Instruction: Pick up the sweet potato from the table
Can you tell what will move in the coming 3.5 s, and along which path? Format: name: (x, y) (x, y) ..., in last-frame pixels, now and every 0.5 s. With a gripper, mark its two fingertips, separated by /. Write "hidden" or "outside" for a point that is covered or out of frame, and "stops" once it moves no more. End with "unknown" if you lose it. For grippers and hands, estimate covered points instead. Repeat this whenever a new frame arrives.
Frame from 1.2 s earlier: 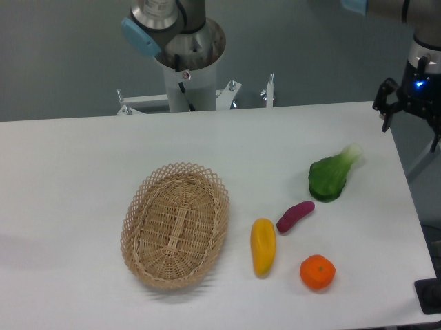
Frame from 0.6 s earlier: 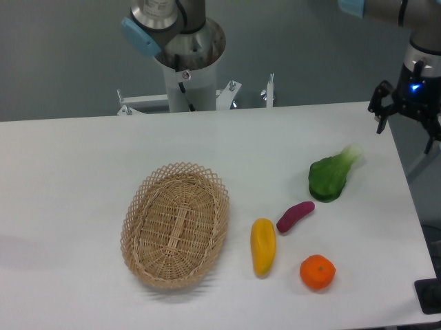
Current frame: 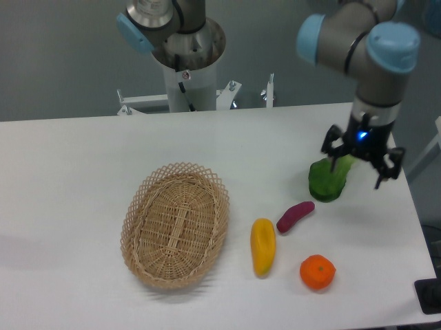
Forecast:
purple sweet potato: (295, 217) (295, 217) (295, 217) (294, 217) (295, 218) (305, 220) (336, 218) (358, 215)
gripper: (377, 184)/(336, 169) (329, 212)/(295, 195) (310, 223)/(278, 205) (306, 224)/(275, 206) (298, 221)/(287, 215) (310, 224)/(299, 219) (344, 222)/(330, 218) (370, 218)/(354, 215)

